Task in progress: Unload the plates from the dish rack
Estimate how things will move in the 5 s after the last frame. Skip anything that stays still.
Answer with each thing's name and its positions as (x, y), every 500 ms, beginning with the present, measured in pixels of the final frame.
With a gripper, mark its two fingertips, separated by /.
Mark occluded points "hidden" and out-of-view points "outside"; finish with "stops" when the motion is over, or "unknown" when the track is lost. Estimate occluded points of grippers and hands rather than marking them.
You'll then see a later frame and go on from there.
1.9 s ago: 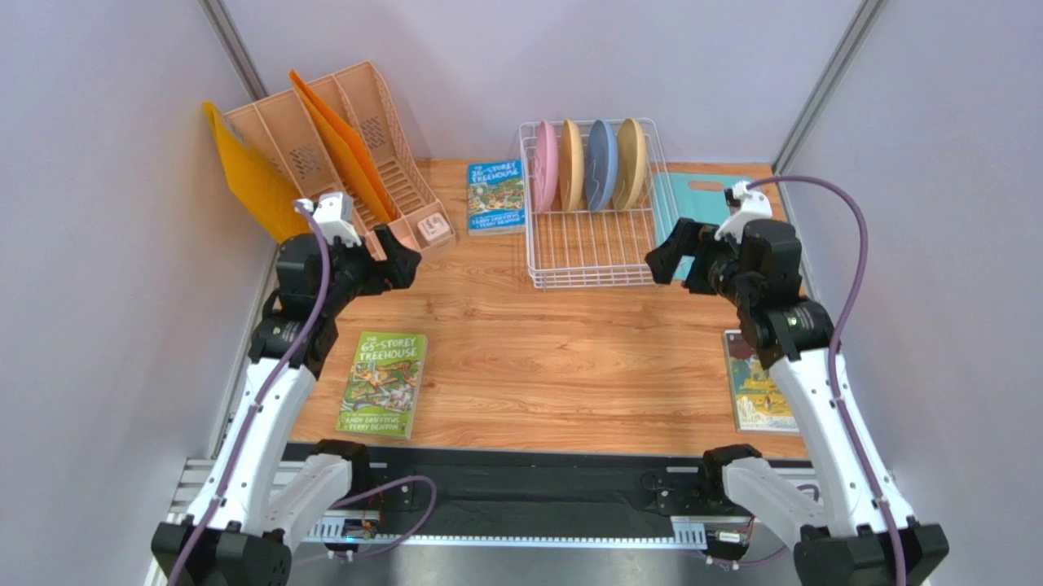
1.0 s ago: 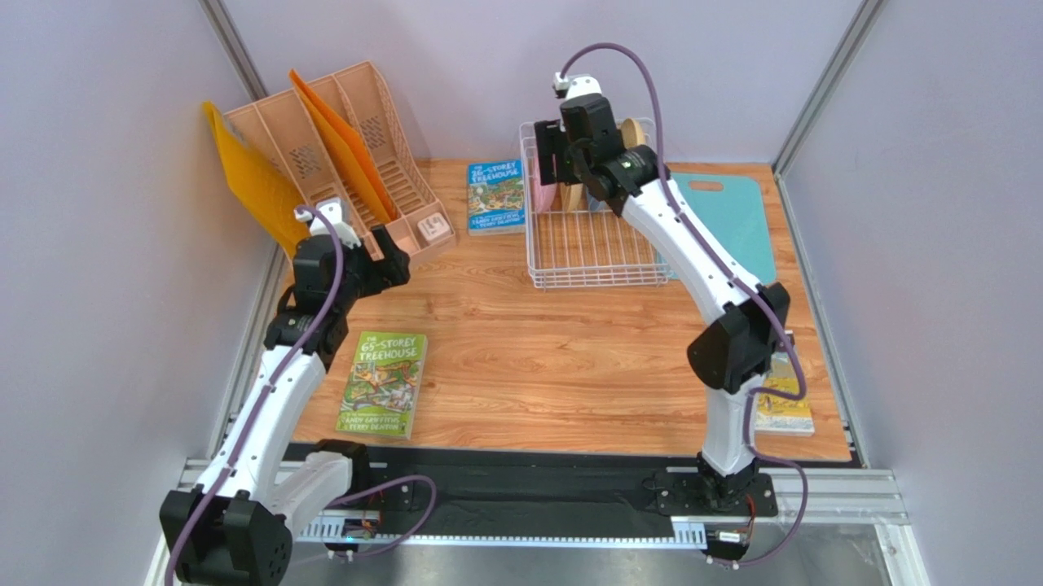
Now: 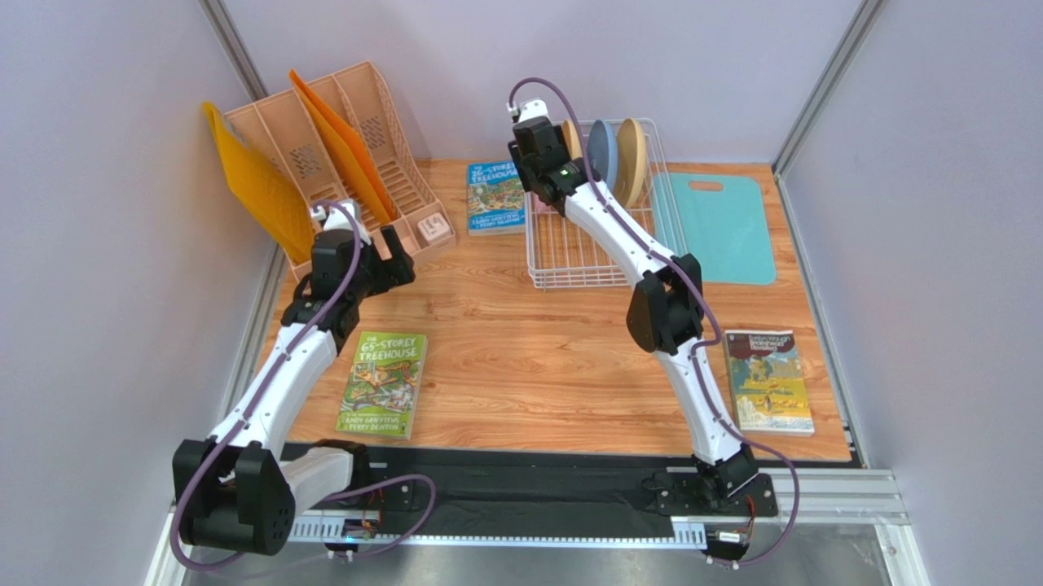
pink plate: (546, 166) (546, 165) (546, 163) (547, 160) (559, 160) (543, 190) (540, 269) (539, 324) (531, 325) (527, 346) (508, 356)
robot's left gripper: (368, 272)/(410, 260) (369, 275)/(411, 263) (368, 277)/(410, 265) (365, 277)/(408, 264) (367, 279)/(409, 267) (385, 273)/(426, 264) (435, 277)/(467, 280) (458, 285)/(487, 293) (479, 315)/(485, 316) (481, 330)/(481, 330) (461, 343)/(461, 343)
robot's right gripper: (538, 173)/(562, 165) (546, 165)/(556, 162) (551, 163)/(558, 161) (552, 152)/(555, 150) (567, 149)/(569, 149) (586, 145)/(588, 144) (608, 243)/(610, 243) (588, 292)/(590, 291) (579, 294)/(581, 294) (568, 298)/(601, 291) (599, 268)/(643, 265)

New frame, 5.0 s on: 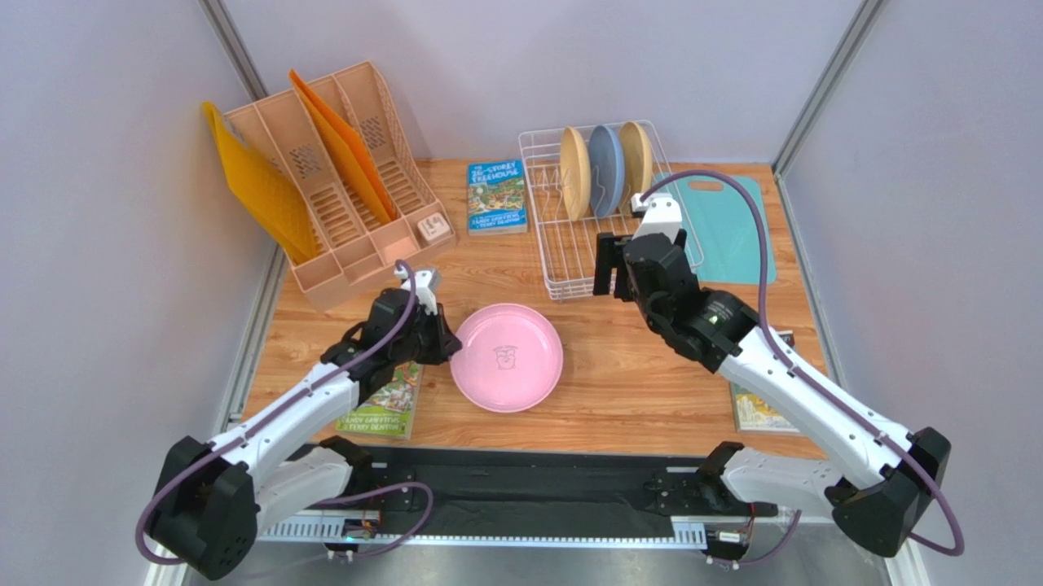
pink plate: (507, 356) (496, 340) stops
yellow plate: (575, 173) (575, 173) hidden hidden (576, 172) (578, 170) (580, 158) (579, 151) (565, 245) (537, 293) (521, 314)
robot's left gripper: (459, 343)/(459, 343) (449, 330)/(449, 330) (447, 323)/(447, 323) (429, 337)/(442, 337) (409, 323)/(453, 322) (419, 308)/(463, 312) (420, 308)/(464, 312) (437, 308)/(475, 313) (459, 291)/(489, 298) (473, 299)/(496, 304) (480, 301)/(480, 301)
robot's right gripper: (600, 264)/(645, 262) (596, 213)/(638, 210) (568, 174)/(604, 166) (573, 172)/(595, 166) (585, 164)/(589, 163) (590, 159)/(591, 159) (592, 146)/(592, 146) (622, 149)/(622, 149) (619, 231)/(619, 231) (588, 283)/(588, 283) (568, 290)/(594, 287)

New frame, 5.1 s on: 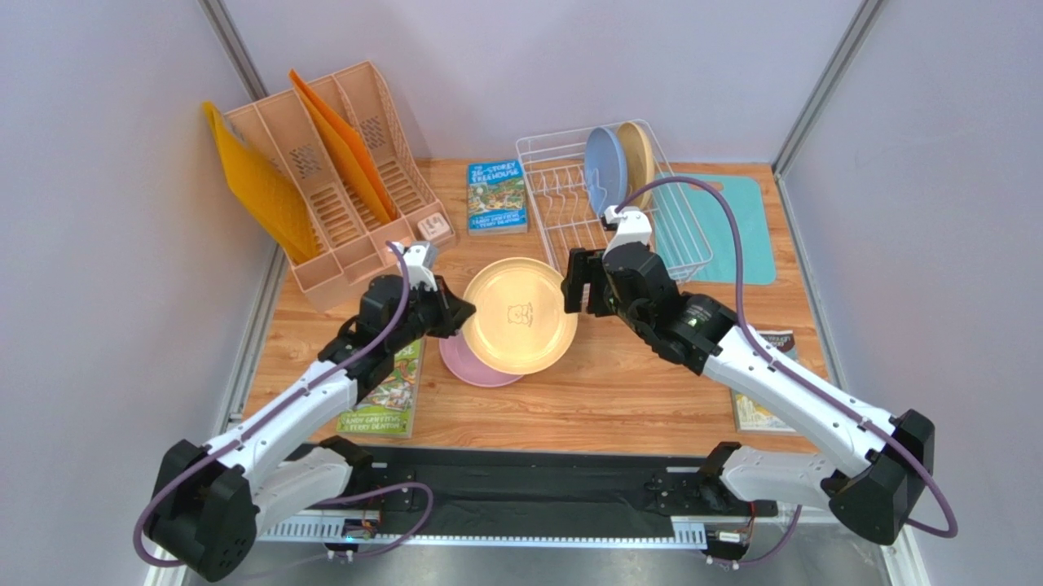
yellow plate: (520, 316) (492, 321) (493, 332) stops
blue plate: (606, 173) (606, 173) (606, 173) (606, 173) (606, 173) (607, 173) (609, 171) (599, 183) (575, 212) (543, 272) (524, 299)
robot's left gripper: (472, 306)/(472, 306) (447, 316)/(447, 316) (438, 326)/(456, 326) (422, 322)/(465, 322) (422, 311)/(465, 313) (422, 313)/(464, 315) (419, 314)/(462, 315) (417, 312)/(460, 314) (432, 309)/(473, 315) (455, 303)/(489, 312) (470, 305)/(478, 307)
robot's right gripper: (563, 286)/(603, 282) (587, 255)/(633, 253) (607, 207)/(655, 207) (609, 178)/(650, 175) (612, 173)/(628, 170) (628, 168)/(629, 168) (632, 157)/(632, 156) (649, 153)/(649, 153) (635, 184)/(636, 184) (596, 278)/(597, 278) (573, 295)/(573, 295)

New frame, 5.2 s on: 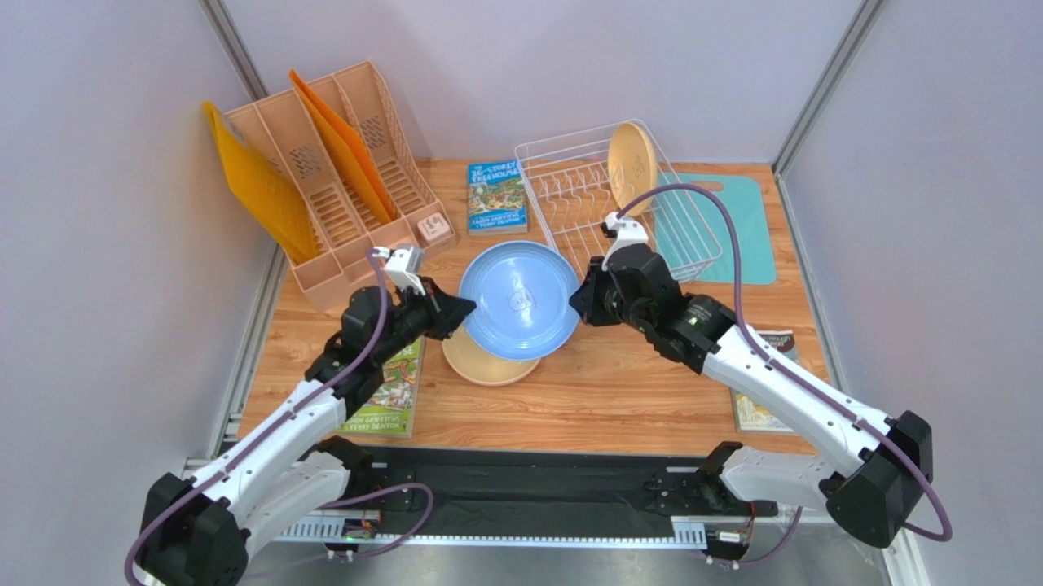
blue plate: (520, 300) (502, 319) (495, 331) stops
yellow plate: (632, 168) (632, 168) (632, 168) (632, 168) (632, 168) (635, 168) (638, 168) (639, 168) (639, 168) (638, 157) (659, 141)
robot's left gripper: (473, 303)/(473, 303) (453, 321)/(453, 321) (447, 327)/(452, 326) (424, 327)/(466, 325) (420, 312)/(463, 313) stops
robot's right gripper: (572, 301)/(572, 301) (560, 291)/(595, 290) (604, 226)/(647, 229) (637, 194)/(677, 198) (630, 173)/(650, 172) (632, 173)/(656, 172) (645, 154)/(675, 153) (656, 153)/(676, 152) (669, 161)/(670, 161) (656, 157)/(656, 157) (675, 148)/(676, 148)

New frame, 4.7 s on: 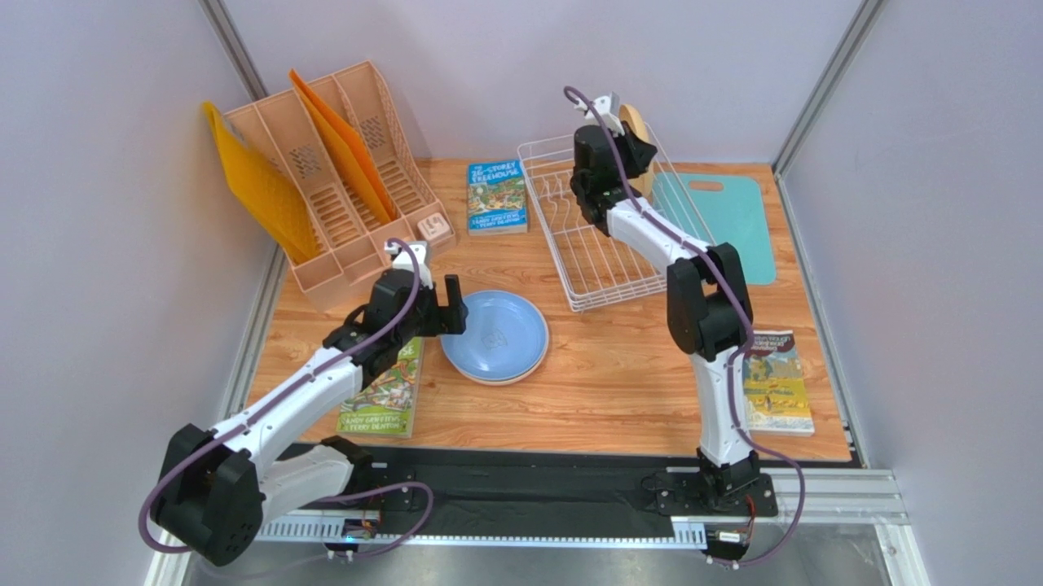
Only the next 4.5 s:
yellow plate: (637, 151) (670, 135) (591, 252) (551, 306) (532, 316) (507, 319) (494, 318) (493, 327) stops
robot's left gripper: (422, 309)/(465, 309) (425, 307)/(467, 308) (444, 306)/(481, 312) (458, 317)/(491, 323) (473, 316)/(491, 319) (466, 320)/(466, 320) (449, 315)/(449, 315) (444, 320)/(454, 319) (426, 317)/(456, 315) (398, 276)/(434, 276)
robot's right gripper: (655, 149)/(656, 149) (686, 146)/(687, 146) (634, 255)/(635, 255) (595, 308)/(595, 308) (576, 311)/(576, 311) (563, 314)/(589, 314) (596, 299)/(631, 302) (611, 303)/(653, 306) (620, 298)/(670, 302) (660, 280)/(715, 285)

